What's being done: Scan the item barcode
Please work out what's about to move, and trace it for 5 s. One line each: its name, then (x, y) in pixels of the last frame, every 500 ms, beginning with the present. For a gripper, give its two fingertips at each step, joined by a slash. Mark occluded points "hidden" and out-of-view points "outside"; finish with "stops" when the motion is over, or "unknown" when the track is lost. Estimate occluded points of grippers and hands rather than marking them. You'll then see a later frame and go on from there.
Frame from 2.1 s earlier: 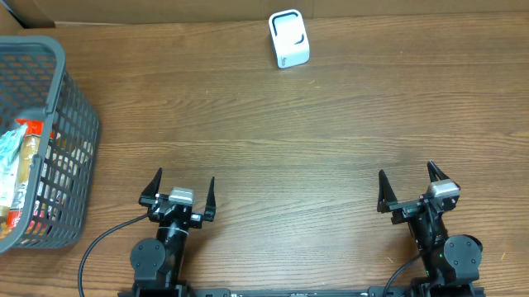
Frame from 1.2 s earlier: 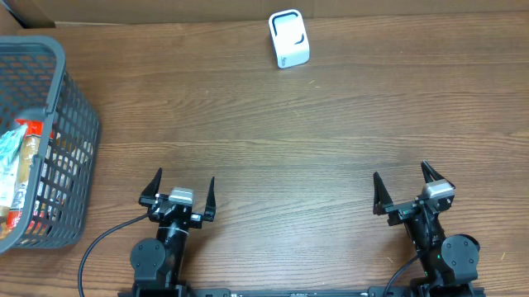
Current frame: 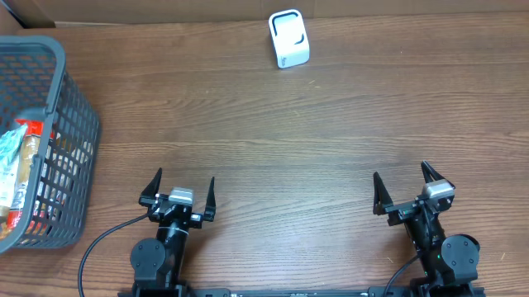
red-ended spaghetti packet: (22, 177) (22, 177) (22, 177) (22, 177) hidden (22, 177) (22, 177) (19, 169) (14, 157) (8, 146) (8, 120)
robot's left gripper: (165, 170)/(209, 179) (165, 170)/(209, 179) (164, 172)/(208, 179) (115, 148)/(172, 149) (41, 70)/(112, 68) outside outside outside/(23, 154) (27, 194)/(57, 176) (33, 174)/(36, 173) outside

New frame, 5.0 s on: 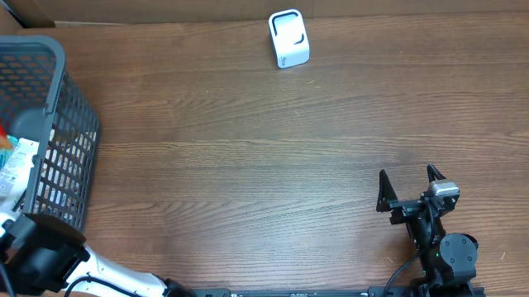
red-ended spaghetti packet: (1, 124) (110, 59) (212, 107) (257, 146) (274, 161) stops
robot's left gripper: outside (110, 56)/(112, 55) (219, 109)/(221, 108) (271, 156)/(274, 156) (240, 115)/(276, 117) (10, 91)/(56, 61) outside/(4, 137) (12, 168)/(42, 140) (26, 166)/(62, 145) (48, 172)/(81, 152) (61, 164)/(69, 159)

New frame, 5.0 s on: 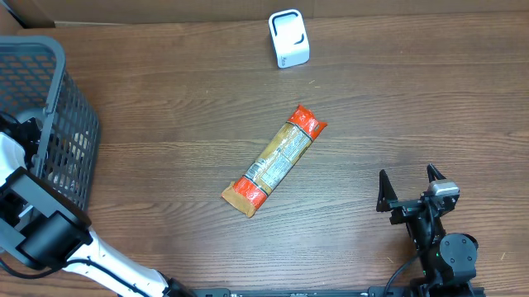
beige and brown food pouch: (58, 163) (60, 148) (60, 148) (60, 148) (60, 148) (60, 148) (59, 148) (39, 133) (10, 103) (39, 68) (153, 86)
robot's left gripper: (61, 164)/(69, 159) (27, 134)/(31, 131) outside (30, 150)/(60, 126) (51, 154)/(81, 136) (55, 155)/(83, 140) (65, 152)/(76, 147) (66, 148)/(66, 148) outside outside (172, 67)/(172, 67)

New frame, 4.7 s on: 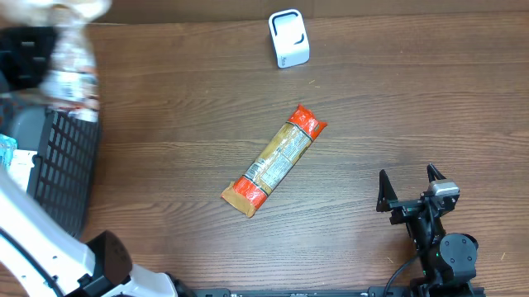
beige and brown food pouch: (64, 56) (212, 106) (235, 150) (233, 148) stops
white tube with gold cap: (15, 191) (15, 191) (15, 191) (15, 191) (15, 191) (15, 191) (15, 191) (16, 191) (18, 189) (27, 175) (60, 118)
robot's left gripper: (61, 35)/(61, 35) (214, 100)/(214, 100) (220, 156)/(242, 158) (164, 68)/(208, 71) outside/(9, 93) outside/(3, 145) outside/(21, 154) (2, 193)/(42, 171) (38, 190)/(41, 188) (33, 162)/(33, 161) outside

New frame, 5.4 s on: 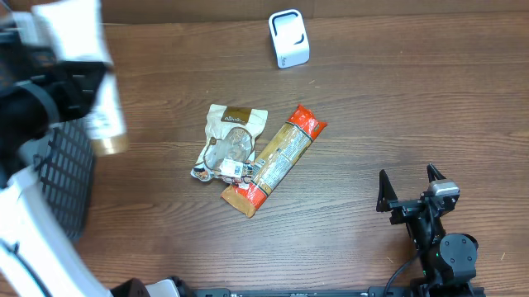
beige and brown food pouch: (231, 144) (241, 146) (251, 148) stops
white tube with gold cap: (86, 73) (139, 105) (192, 136) (218, 153) stops
robot's left gripper: (111, 72)/(112, 72) (194, 124)/(195, 124) (213, 146)/(213, 146) (214, 146)/(245, 146) (83, 65)/(130, 51) outside outside/(14, 128) outside/(27, 138) outside/(31, 144) outside/(26, 145) outside/(29, 154)

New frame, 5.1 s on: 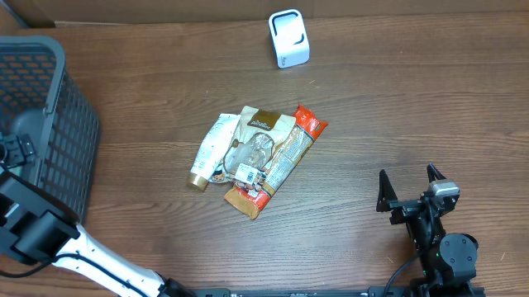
teal wipes packet: hidden hidden hidden (36, 64) (136, 109) (235, 154) stops
robot's left gripper: outside/(34, 158) (22, 164)/(23, 164) (4, 126)/(4, 126) (53, 60)/(54, 60) (210, 104)/(210, 104) (231, 141)/(251, 144) (226, 127)/(261, 135) (174, 86)/(226, 106) (165, 97)/(218, 115) stops
robot's right gripper: (384, 172)/(428, 166) (384, 172)/(428, 166) (384, 172)/(428, 166) (384, 172)/(428, 166) (384, 172)/(428, 166) (384, 172)/(428, 166) (384, 172)/(428, 166) (384, 172)/(428, 166) (382, 172)/(424, 166) (351, 185)/(378, 175) (316, 153)/(333, 158)

